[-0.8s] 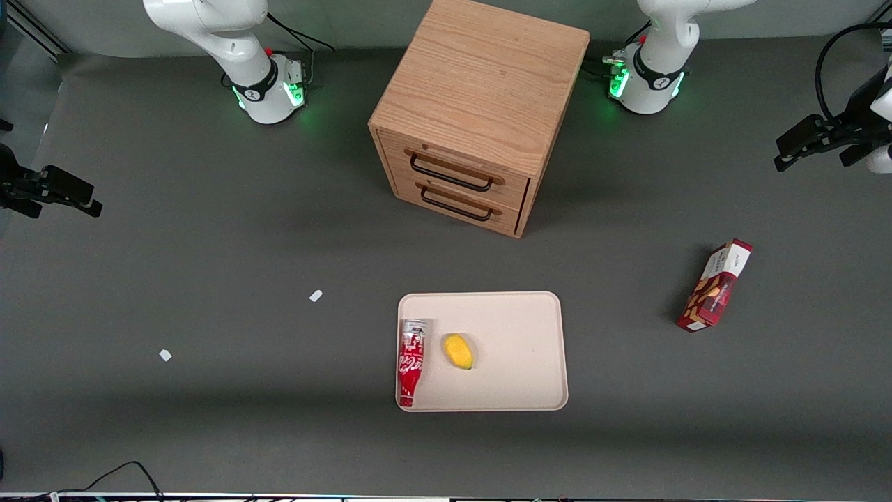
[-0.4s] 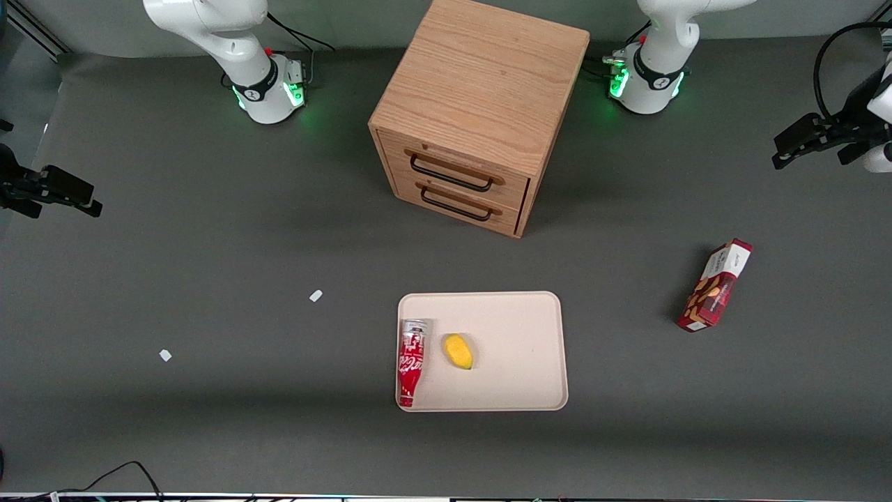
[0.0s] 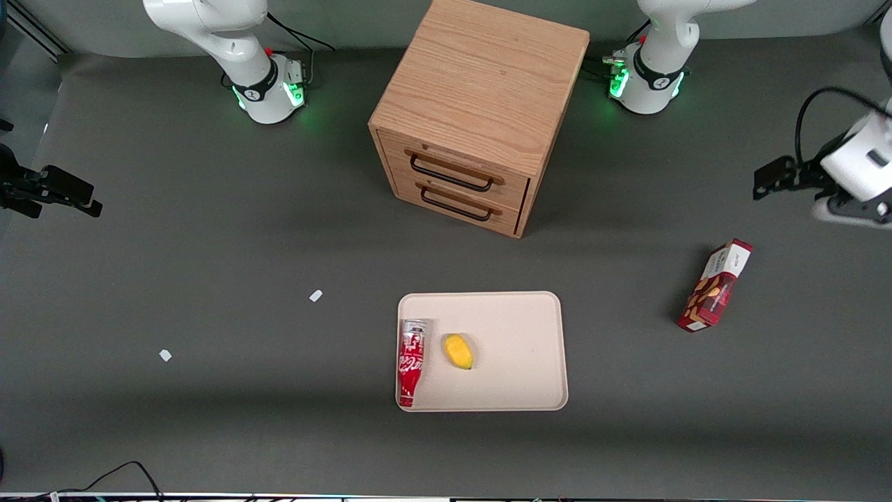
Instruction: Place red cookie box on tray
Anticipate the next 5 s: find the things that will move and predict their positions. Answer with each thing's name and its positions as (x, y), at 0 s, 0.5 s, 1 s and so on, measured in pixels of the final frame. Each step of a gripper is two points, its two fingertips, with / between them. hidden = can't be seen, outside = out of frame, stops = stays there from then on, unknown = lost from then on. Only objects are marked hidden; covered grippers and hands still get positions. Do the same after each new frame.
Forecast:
red cookie box: (715, 284) (715, 284) (716, 285) (717, 286) (718, 287) (725, 285) (723, 285) (645, 311) (566, 337) (557, 342) (554, 344)
gripper: (756, 197)/(813, 203) (733, 243)/(780, 257) (713, 268)/(755, 284) (703, 278)/(740, 294) (713, 284)/(722, 288) (732, 283)/(738, 285) (720, 282)/(727, 283) (596, 311)/(603, 311) (555, 338)/(560, 337) (552, 343)/(558, 343) (546, 345)/(558, 345)

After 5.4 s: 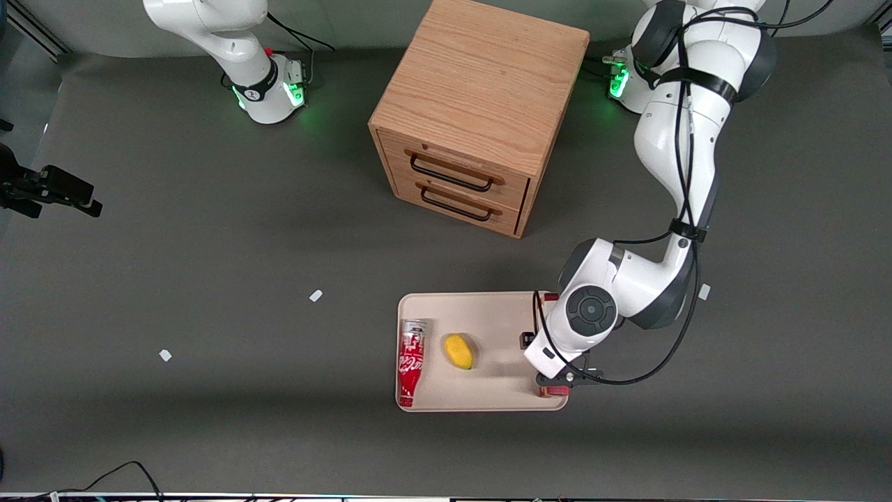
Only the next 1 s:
gripper: (534, 346)/(569, 344) (532, 348)/(573, 345) (574, 340)/(619, 331)

